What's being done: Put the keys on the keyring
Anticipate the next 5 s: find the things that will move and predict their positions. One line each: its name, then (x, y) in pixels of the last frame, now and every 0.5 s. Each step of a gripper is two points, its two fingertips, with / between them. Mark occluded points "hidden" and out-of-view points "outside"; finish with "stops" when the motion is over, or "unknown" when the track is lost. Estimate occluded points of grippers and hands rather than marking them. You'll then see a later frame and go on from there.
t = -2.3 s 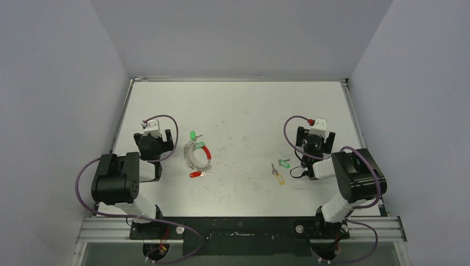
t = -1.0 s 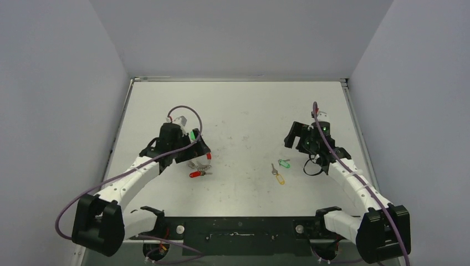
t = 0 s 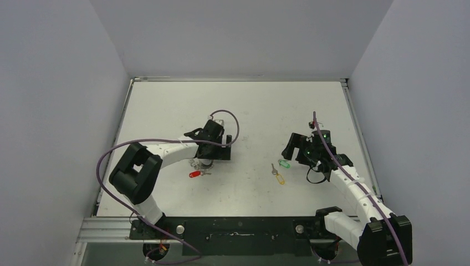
large metal keyring with red grip and tagged keys: (201, 156) (225, 172) (229, 173) (229, 173) (229, 173) (229, 173) (229, 173) (233, 175) (239, 178) (239, 178) (235, 177)
robot's left gripper: (209, 157)/(229, 159) (231, 179)/(249, 184) (210, 168)/(227, 166) (199, 190)/(212, 186) (208, 177)/(217, 174) (204, 169)/(216, 167) (197, 186)/(208, 182) (198, 188)/(208, 184) (207, 188)/(215, 184) (213, 184)/(220, 181) (214, 177)/(219, 175)
robot's right gripper: (282, 154)/(302, 158) (280, 153)/(300, 157) (256, 160)/(273, 158) (244, 165)/(253, 161) (244, 172)/(249, 170) (241, 169)/(252, 165) (236, 162)/(245, 157) (247, 165)/(253, 162) (252, 181)/(260, 179) (253, 179)/(261, 177) (245, 187)/(251, 186)

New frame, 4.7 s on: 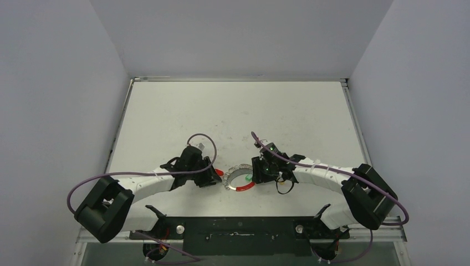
large metal keyring with red grip and tagged keys: (239, 178) (233, 177) (231, 176) (231, 176) (230, 176) stops
robot's left gripper: (215, 182)/(220, 180) (211, 174)/(216, 173) (204, 182)/(211, 180) (205, 185)/(212, 183) (206, 184)/(213, 181) (209, 184)/(215, 182) (214, 173)/(217, 172) (209, 168)/(213, 166) (203, 167)/(209, 166) (207, 179)/(212, 177) (208, 178)/(213, 176)
robot's right gripper: (253, 181)/(260, 179) (239, 188)/(244, 187) (236, 181)/(246, 179) (245, 182)/(256, 179) (237, 186)/(247, 183) (248, 170)/(259, 167) (249, 183)/(252, 182) (240, 186)/(246, 185) (247, 174)/(255, 166) (241, 192)/(243, 181) (243, 191)/(243, 184)

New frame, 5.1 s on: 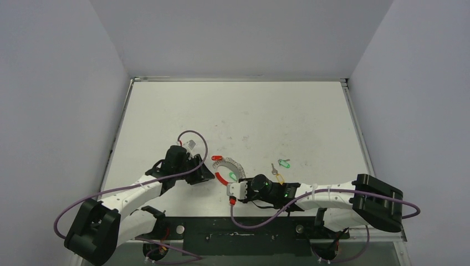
robot's left gripper: (208, 178)/(213, 176) (208, 177)/(214, 175) (208, 177)/(214, 175) (208, 177)/(213, 175) (207, 178)/(212, 176) (206, 180)/(212, 179) (206, 180)/(212, 179) (202, 177)/(211, 176) (199, 171)/(209, 170) stops
robot's right gripper: (243, 187)/(243, 181) (242, 188)/(242, 182) (241, 184)/(241, 182) (237, 185)/(237, 184) (232, 191)/(232, 190) (230, 187)/(231, 184) (236, 178)/(245, 154) (238, 173)/(250, 150) (235, 199)/(236, 178) (232, 195)/(232, 184) (229, 188)/(230, 181)

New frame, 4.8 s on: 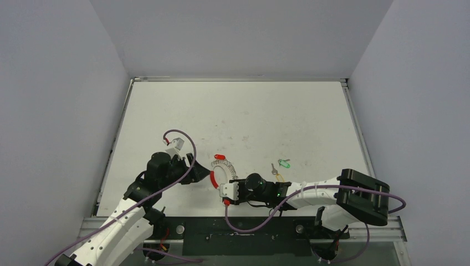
robot's right gripper: (230, 192)/(230, 185) (231, 181)/(232, 175) (227, 186)/(229, 175) (228, 185)/(231, 172) (235, 187)/(235, 175) (236, 186)/(234, 176) (234, 188)/(231, 181) (232, 187)/(230, 182) (231, 184)/(230, 183) (232, 179)/(232, 177) (231, 190)/(230, 188)

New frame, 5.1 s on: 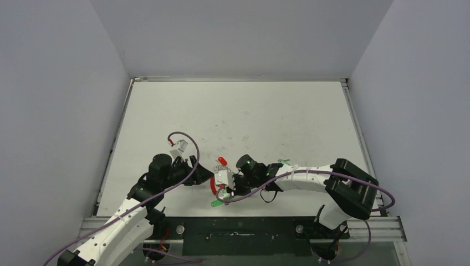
large metal keyring with red grip and tagged keys: (222, 184) (223, 187) (229, 183) (235, 180) (236, 183) stops
robot's left gripper: (204, 174)/(213, 174) (205, 171)/(213, 172) (210, 163)/(216, 169) (226, 173)/(229, 183) (228, 171)/(231, 179) (231, 174)/(233, 181) (234, 172)/(236, 179) stops
robot's right gripper: (231, 195)/(230, 193) (228, 192)/(228, 190) (232, 178)/(232, 177) (236, 172)/(236, 170) stops

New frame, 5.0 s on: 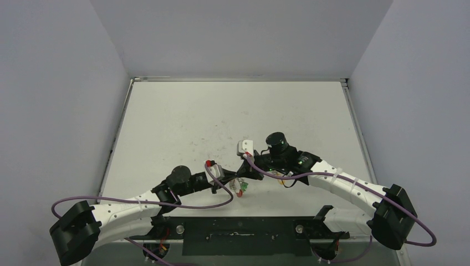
robot's left gripper: (236, 173)/(237, 175) (237, 173)/(237, 175) (233, 173)/(233, 175) (229, 179)/(229, 180) (228, 182)/(228, 183) (229, 181)/(229, 183) (231, 180)/(231, 182) (230, 179)/(231, 182) (228, 175)/(230, 181) stops
robot's right gripper: (236, 176)/(236, 174) (236, 177)/(236, 172) (243, 177)/(247, 149) (245, 178)/(250, 150) (239, 190)/(238, 169) (233, 185)/(232, 177) (231, 184)/(230, 179) (230, 182)/(229, 180) (230, 180)/(230, 178) stops

